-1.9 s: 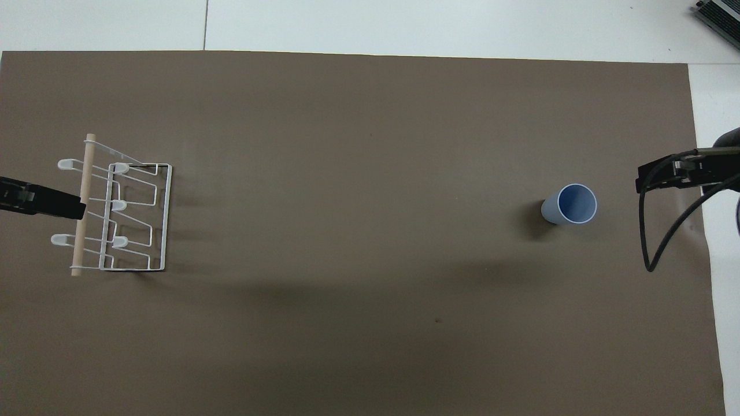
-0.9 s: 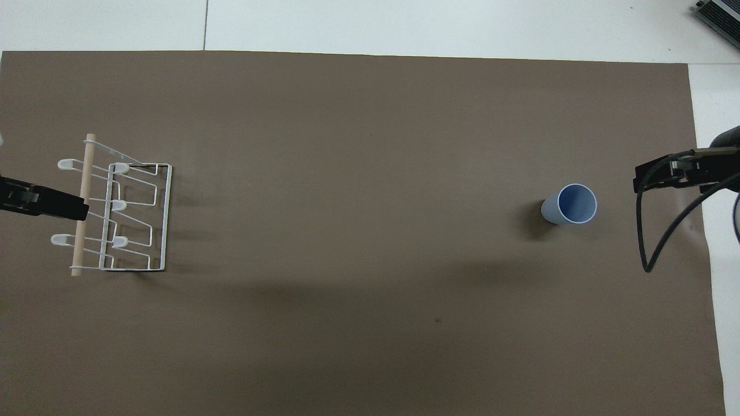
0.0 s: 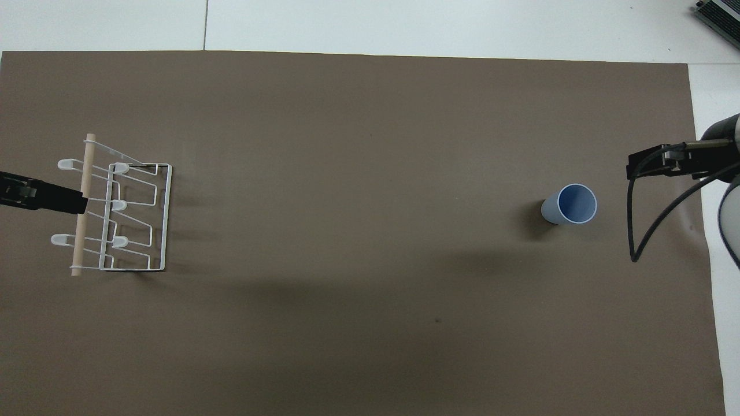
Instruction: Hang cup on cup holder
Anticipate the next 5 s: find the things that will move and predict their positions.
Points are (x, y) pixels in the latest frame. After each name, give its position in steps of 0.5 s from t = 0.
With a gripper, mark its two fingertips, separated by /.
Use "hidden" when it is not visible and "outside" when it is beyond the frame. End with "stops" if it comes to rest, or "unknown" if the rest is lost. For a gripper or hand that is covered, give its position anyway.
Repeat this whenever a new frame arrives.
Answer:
robot's right gripper: (697, 174)/(635, 174) (643, 178)/(588, 181) (601, 189)/(552, 191) (561, 191)/(516, 196) (567, 190)/(522, 194) (561, 195)/(518, 199) (564, 198)/(521, 201) (562, 201)/(523, 204) (545, 203)/(535, 203) (544, 201)/(541, 202) (553, 200)/(550, 200)

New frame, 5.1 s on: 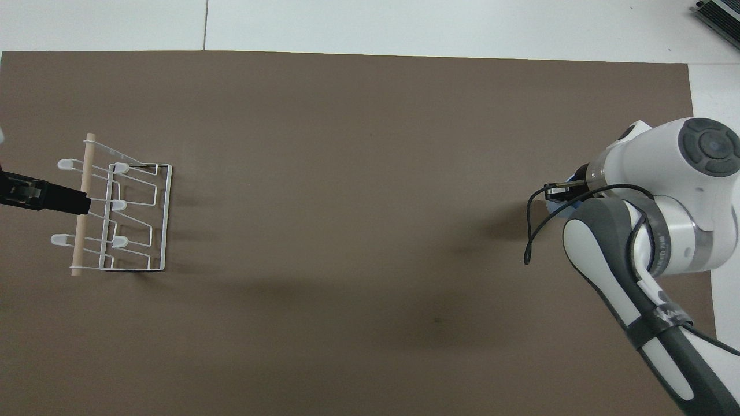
blue cup: (575, 198) (608, 192) (630, 191) (605, 188) (542, 177) (466, 197) (386, 226) (365, 235) (345, 235) (334, 237) (334, 237)
robot's left gripper: (83, 205)/(18, 193) (85, 205)/(20, 193) (80, 205)/(15, 194) (79, 204)/(14, 193) (80, 198)/(14, 186) (94, 191)/(38, 163) (162, 214)/(126, 167) (207, 257)/(195, 197) (275, 266)/(268, 201) (313, 275)/(302, 209) (327, 270)/(313, 210)
robot's right gripper: (559, 198)/(556, 198) (598, 193)/(595, 194) (619, 194)/(616, 194) (594, 191)/(591, 191) (538, 174)/(536, 174) (461, 185)/(458, 184) (374, 213)/(371, 211) (351, 222)/(348, 220) (333, 217)/(330, 215) (325, 220)/(322, 218) (325, 220)/(322, 218)

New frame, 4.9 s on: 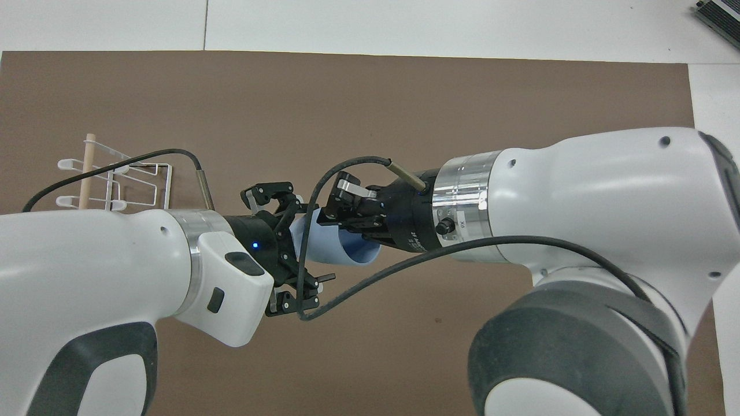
blue cup: (334, 237) (335, 237) (330, 234) (299, 217) (250, 208) (184, 194) (132, 186) (100, 179) (75, 170) (70, 159) (69, 155)
robot's left gripper: (327, 274)/(312, 209) (328, 264)/(315, 212) (322, 260)/(309, 209) (297, 246)/(281, 197) (239, 235)/(225, 188) (160, 216)/(148, 169) (100, 212)/(93, 164) (88, 210)/(87, 165) (67, 193)/(66, 149) (59, 176)/(61, 132) (61, 171)/(64, 128)
robot's right gripper: (325, 220)/(322, 218) (326, 222)/(323, 220) (322, 217)/(319, 215) (332, 221)/(313, 208) (338, 220)/(314, 204) (373, 193)/(349, 185) (413, 180)/(388, 179) (466, 173)/(439, 180) (520, 176)/(493, 183) (588, 190)/(553, 196) (632, 218)/(585, 220)

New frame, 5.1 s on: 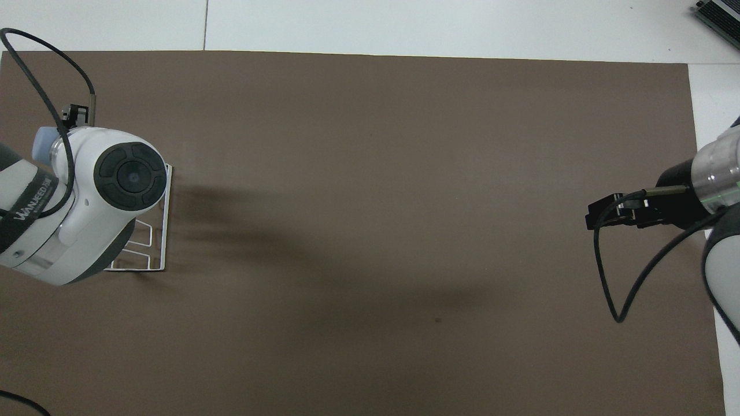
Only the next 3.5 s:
blue cup: (69, 155) (120, 169) (140, 173) stops
robot's left gripper: (61, 170)/(63, 127) (60, 175)/(63, 122) (66, 184)/(57, 130) (77, 216)/(37, 171) (95, 222)/(38, 198) (101, 210)/(40, 203) (89, 197)/(24, 193) (74, 189)/(6, 185)
robot's right gripper: (639, 223)/(592, 224) (666, 210)/(608, 211) (687, 206)/(630, 206) (691, 206)/(634, 206) (693, 202)/(635, 202) (705, 200)/(646, 200) (712, 200)/(651, 201) (712, 202)/(651, 203)

